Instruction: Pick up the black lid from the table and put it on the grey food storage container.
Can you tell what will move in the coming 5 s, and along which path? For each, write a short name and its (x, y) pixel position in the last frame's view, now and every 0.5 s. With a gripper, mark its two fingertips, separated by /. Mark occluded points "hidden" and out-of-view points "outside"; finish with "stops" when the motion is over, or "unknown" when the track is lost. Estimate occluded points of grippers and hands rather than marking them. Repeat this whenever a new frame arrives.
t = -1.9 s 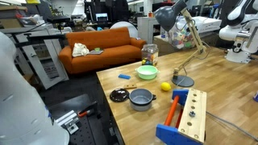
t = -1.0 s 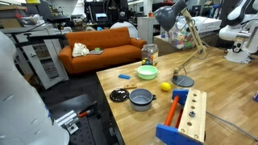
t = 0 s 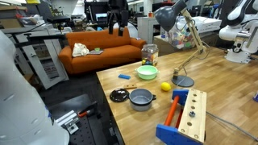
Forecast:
gripper: (121, 36)/(111, 34) (124, 62)/(117, 58) (123, 66)/(117, 62) (126, 67)/(121, 63) (125, 80)/(119, 74) (125, 79)/(120, 74) (125, 90)/(119, 83) (122, 93)/(116, 86) (121, 94)/(115, 86) (121, 94)/(114, 87) (123, 96)/(116, 89)

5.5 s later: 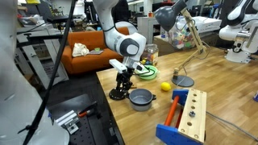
black lid: (119, 94) (120, 90) (122, 87) (125, 83) (137, 84) (139, 88) (140, 91) (141, 93) (140, 94) (139, 92) (140, 91)
gripper: (122, 94)/(118, 89) (120, 93)/(118, 90) (123, 90)/(120, 88) (126, 81)/(123, 79) (138, 82)/(135, 79) (140, 85)/(138, 83) (138, 90)/(137, 87) (142, 92)/(141, 88) (140, 92)/(140, 88) (140, 91)/(140, 88) (139, 88)/(139, 85)

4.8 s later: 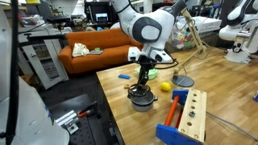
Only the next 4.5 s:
black lid: (139, 90) (141, 92) (142, 93) (141, 95) (142, 94) stops
gripper: (139, 89)/(139, 85) (141, 90)/(141, 87) (142, 91)/(142, 88) (141, 94)/(140, 90) (143, 93)/(143, 89) (143, 94)/(143, 90) (143, 94)/(143, 90) (143, 94)/(143, 90) (143, 97)/(142, 90) (142, 96)/(140, 85)

